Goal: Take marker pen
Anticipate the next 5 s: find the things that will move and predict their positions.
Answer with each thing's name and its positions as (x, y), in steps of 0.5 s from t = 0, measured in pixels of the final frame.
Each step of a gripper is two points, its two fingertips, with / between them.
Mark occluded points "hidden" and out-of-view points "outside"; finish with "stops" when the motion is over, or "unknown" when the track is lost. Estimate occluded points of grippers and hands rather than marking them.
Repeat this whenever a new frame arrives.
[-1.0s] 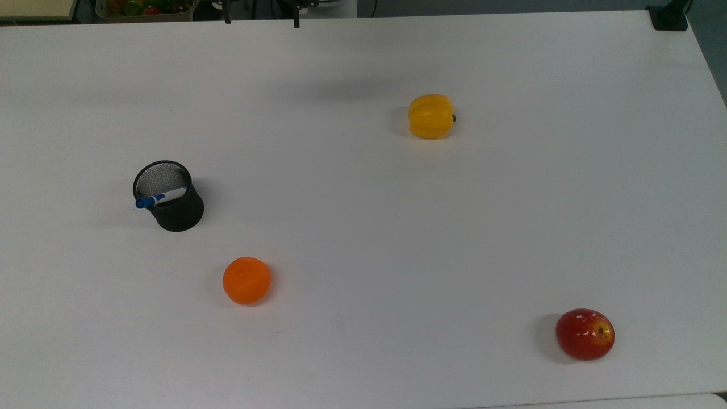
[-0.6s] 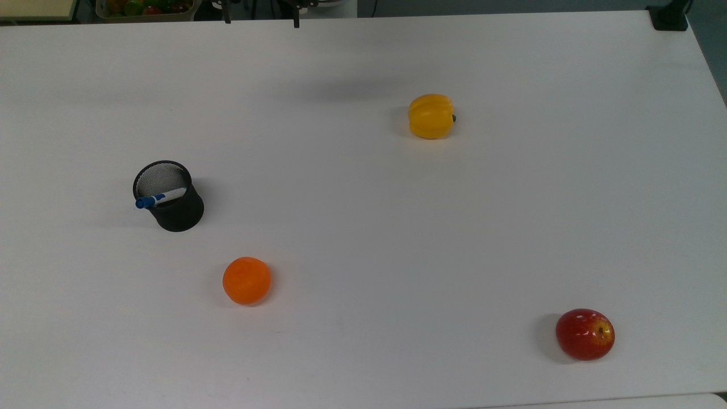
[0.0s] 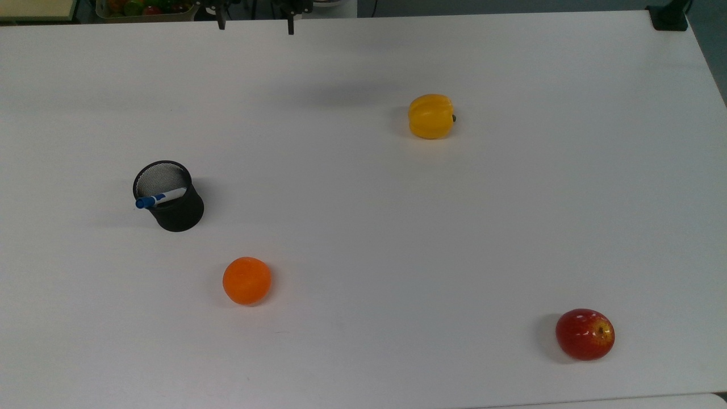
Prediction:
blue and white marker pen: (161, 198) (161, 198) (161, 198) (161, 198) (161, 198) (160, 198) (154, 197) (133, 185) (163, 160) (252, 141) (317, 157)
gripper: (227, 26)/(290, 32) (171, 70)/(233, 85) (122, 127)/(176, 148) (106, 170)/(153, 189) (123, 193)/(155, 206) (129, 201)/(147, 208) (133, 204)/(143, 208) (109, 192)/(120, 196) (115, 155)/(127, 159) (250, 156)/(261, 158) (316, 173)/(326, 174)

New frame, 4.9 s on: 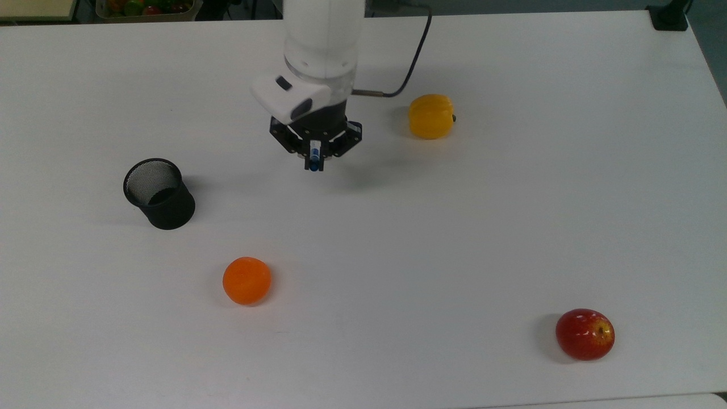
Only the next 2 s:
blue and white marker pen: (315, 153) (322, 166) (317, 178) (319, 177) (326, 176)
gripper: (308, 167)/(318, 168) (318, 180)/(328, 180) (306, 178)/(339, 180) (296, 149)/(351, 154) (265, 60)/(327, 65)

